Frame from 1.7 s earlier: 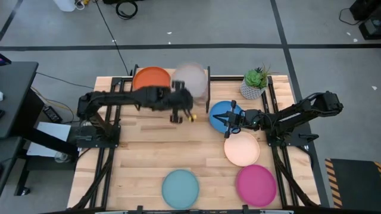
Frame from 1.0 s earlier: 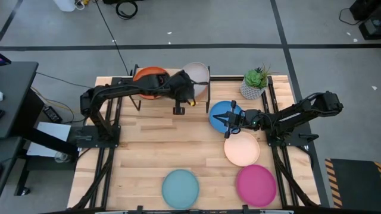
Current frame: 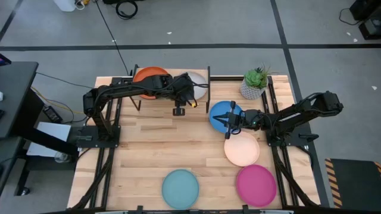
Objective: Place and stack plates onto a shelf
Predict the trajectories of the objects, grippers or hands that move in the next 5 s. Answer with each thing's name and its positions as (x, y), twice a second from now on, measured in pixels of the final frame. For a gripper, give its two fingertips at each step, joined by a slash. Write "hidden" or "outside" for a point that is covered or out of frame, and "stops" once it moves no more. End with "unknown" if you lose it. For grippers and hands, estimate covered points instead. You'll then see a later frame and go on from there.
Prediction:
teal plate: (180, 189) (180, 189) (180, 189) (180, 189) (180, 189) (180, 188) (177, 180) (190, 125) (191, 87) (188, 82) (189, 86)
robot's left gripper: (187, 97)/(187, 100) (194, 109)/(193, 114) (194, 131)/(193, 136) (183, 162)/(182, 167) (181, 166)/(181, 172) (179, 166)/(179, 169) (179, 161)/(179, 161) (183, 109)/(183, 109) (172, 65)/(172, 65) (176, 72)/(177, 73) (181, 68)/(183, 72)

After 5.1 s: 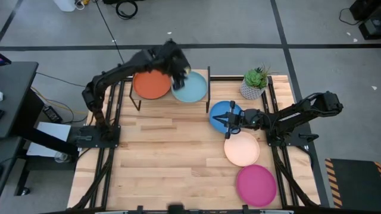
blue plate: (227, 117) (227, 117) (227, 117) (227, 117) (227, 116) (228, 115) (229, 111) (232, 99) (221, 99) (209, 103) (202, 105)
robot's left gripper: (186, 74)/(187, 79) (189, 129)/(187, 134) (186, 133)/(184, 137) (184, 128)/(183, 134) (182, 128)/(182, 133) (179, 126)/(180, 132) (182, 124)/(182, 130) (184, 115)/(184, 122) (190, 106)/(189, 114) stops
robot's right gripper: (213, 117)/(213, 117) (218, 113)/(218, 113) (216, 125)/(216, 124) (219, 133)/(220, 127) (220, 134)/(222, 128) (223, 131)/(223, 128) (224, 128)/(225, 127) (227, 118)/(227, 117) (221, 120)/(221, 118) (214, 123)/(214, 122) (210, 124)/(209, 123)

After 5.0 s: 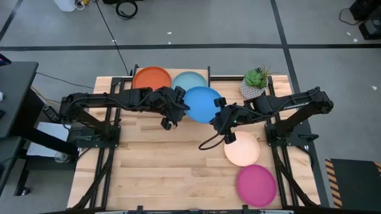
blue plate: (202, 105) (199, 104) (194, 95) (164, 85) (151, 82) stops
robot's left gripper: (190, 107)/(187, 114) (187, 111)/(186, 113) (184, 107)/(183, 108) (157, 93)/(157, 95) (148, 94)/(149, 95) (152, 91)/(152, 96) (156, 93)/(157, 101) (180, 126)/(176, 133) (178, 139)/(175, 146) (173, 140)/(171, 147) (172, 139)/(170, 147)
robot's right gripper: (210, 124)/(209, 123) (207, 123)/(207, 120) (212, 110)/(213, 102) (221, 107)/(223, 98) (218, 110)/(219, 101) (218, 110)/(219, 101) (220, 122)/(220, 114) (228, 136)/(227, 129) (232, 138)/(231, 132) (232, 136)/(231, 130) (231, 134)/(231, 131)

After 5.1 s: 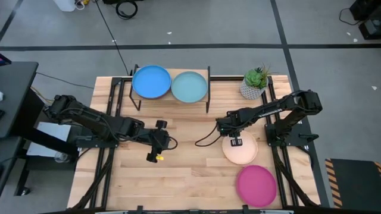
peach plate: (240, 147) (233, 150) (224, 147) (209, 124) (197, 96) (192, 90) (190, 86) stops
robot's left gripper: (171, 141)/(169, 148) (168, 142)/(166, 150) (168, 141)/(166, 149) (167, 140)/(166, 148) (169, 136)/(169, 144) (169, 136)/(169, 144) (169, 136)/(169, 144) (164, 129)/(164, 137) (157, 130)/(157, 137) (159, 131)/(160, 138) (161, 131)/(161, 139)
robot's right gripper: (231, 134)/(230, 132) (230, 134)/(230, 134) (223, 132)/(223, 131) (210, 104)/(210, 104) (199, 73)/(199, 73) (197, 68)/(198, 68) (199, 67)/(200, 65) (195, 91)/(195, 89) (204, 122)/(204, 119) (237, 155)/(236, 153) (241, 164)/(241, 162)

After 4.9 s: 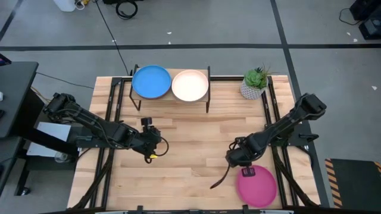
magenta plate: (256, 185) (256, 185) (256, 185) (250, 182) (244, 179) (226, 156) (201, 120) (173, 93) (156, 78) (156, 77) (160, 75)
robot's left gripper: (161, 131)/(161, 139) (166, 126)/(167, 134) (174, 120)/(174, 127) (175, 120)/(174, 127) (177, 127)/(176, 134) (181, 129)/(179, 136) (169, 142)/(168, 149) (169, 146)/(168, 154) (166, 140)/(167, 148) (159, 123)/(161, 130) (156, 105)/(158, 111)
robot's right gripper: (242, 164)/(241, 161) (241, 165)/(240, 161) (249, 171)/(249, 165) (252, 169)/(252, 165) (248, 166)/(248, 165) (232, 142)/(232, 142) (209, 103)/(210, 103) (180, 77)/(181, 76) (166, 64)/(166, 63) (167, 63)/(167, 62) (171, 62)/(171, 61)

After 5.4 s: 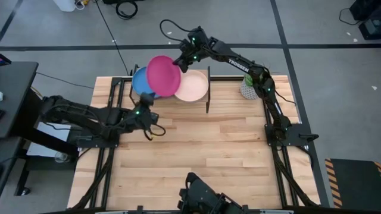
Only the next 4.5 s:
magenta plate: (164, 76) (163, 78) (161, 79) (157, 80) (153, 81) (150, 84) (150, 81) stops
robot's left gripper: (155, 93)/(154, 97) (156, 90)/(152, 92) (154, 90)/(153, 90) (155, 90)/(154, 91) (151, 93)/(151, 95) (148, 98)/(148, 99) (148, 92)/(148, 98) (157, 101)/(158, 108) (154, 116)/(155, 121) (156, 119)/(158, 124)
robot's right gripper: (173, 64)/(173, 63) (173, 66)/(173, 66) (172, 66)/(172, 65) (174, 60)/(175, 57) (186, 53)/(188, 49) (188, 56)/(189, 51) (187, 61)/(189, 56) (191, 74)/(191, 68) (193, 79)/(193, 72) (205, 91)/(206, 84)

